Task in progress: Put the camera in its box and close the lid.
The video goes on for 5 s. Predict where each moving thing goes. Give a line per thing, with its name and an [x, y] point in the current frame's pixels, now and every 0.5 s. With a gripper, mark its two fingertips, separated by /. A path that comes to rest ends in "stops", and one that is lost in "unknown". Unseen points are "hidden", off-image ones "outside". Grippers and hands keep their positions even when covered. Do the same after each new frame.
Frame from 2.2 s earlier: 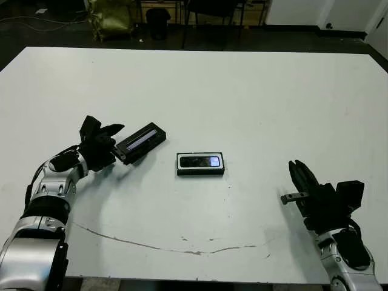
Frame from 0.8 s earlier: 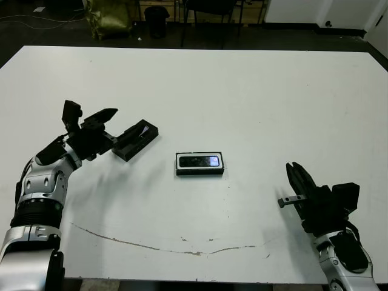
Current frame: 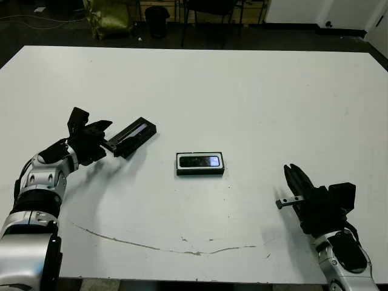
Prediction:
black box lid: [133, 138] [132, 136] [133, 138] [132, 138] [129, 135] [129, 135] [129, 135] [130, 136] [142, 126] [166, 120] [188, 143]
left gripper: [113, 122]/[140, 137] [115, 123]/[141, 138] [121, 126]/[146, 146] [116, 117]/[141, 145] [111, 126]/[138, 144] [124, 130]/[144, 149] [130, 129]/[140, 140] [131, 130]/[141, 141] [143, 119]/[151, 133] [166, 111]/[173, 130] [187, 133]/[192, 153]

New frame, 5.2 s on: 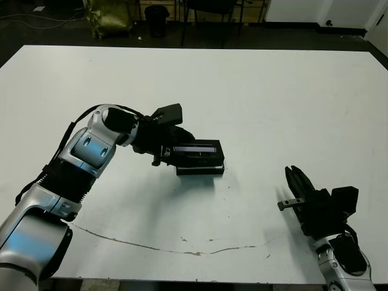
black box lid: [196, 153] [196, 150] [198, 145] [198, 150] [199, 153] [199, 154] [200, 154] [200, 155] stops

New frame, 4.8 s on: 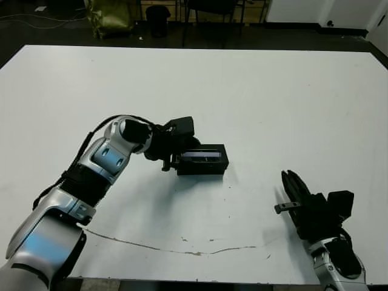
left gripper: [201, 146]/[203, 167] [202, 147]/[203, 167] [202, 146]/[203, 166] [202, 146]/[202, 166] [203, 142]/[200, 162] [205, 142]/[201, 161] [207, 144]/[202, 164] [209, 147]/[204, 166] [207, 146]/[202, 166] stops

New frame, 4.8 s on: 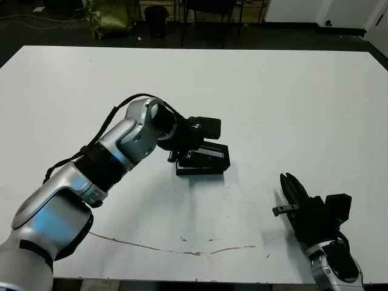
black box lid: [203, 156] [203, 156] [202, 157] [201, 158] [200, 161] [199, 165] [197, 165] [196, 160] [196, 160] [202, 141] [202, 140]
left gripper: [205, 147]/[200, 166] [204, 147]/[200, 167] [203, 148]/[200, 167] [203, 149]/[199, 169] [202, 152]/[198, 172] [200, 156]/[197, 177] [198, 157]/[196, 178] [195, 152]/[199, 174] [196, 152]/[198, 174] [202, 133]/[199, 155] [202, 132]/[200, 155]

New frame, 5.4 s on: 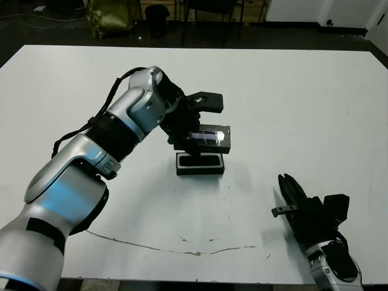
black box lid: [202, 139] [206, 146] [207, 149] [208, 151] [206, 152] [204, 152] [204, 153] stops
left gripper: [202, 132]/[200, 155] [207, 138]/[201, 160] [209, 141]/[203, 162] [209, 143]/[203, 164] [207, 144]/[202, 165] [205, 145]/[200, 165] [204, 145]/[199, 165] [204, 144]/[199, 165] stops

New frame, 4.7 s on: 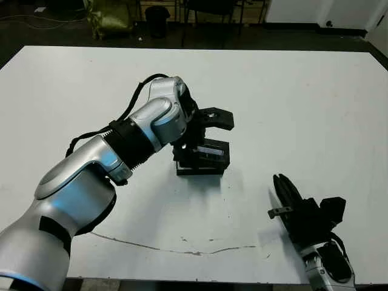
black box lid: [202, 152] [200, 153] [202, 155] [204, 157] [203, 159] [204, 158] [208, 159] [207, 159] [205, 160] stops
left gripper: [202, 144]/[198, 165] [200, 145]/[197, 167] [202, 147]/[199, 168] [204, 148]/[201, 169] [203, 150]/[200, 171] [203, 150]/[201, 171] [205, 150]/[205, 172] [197, 147]/[196, 174] [186, 145]/[184, 175] [176, 142]/[172, 177] [167, 150]/[169, 181]

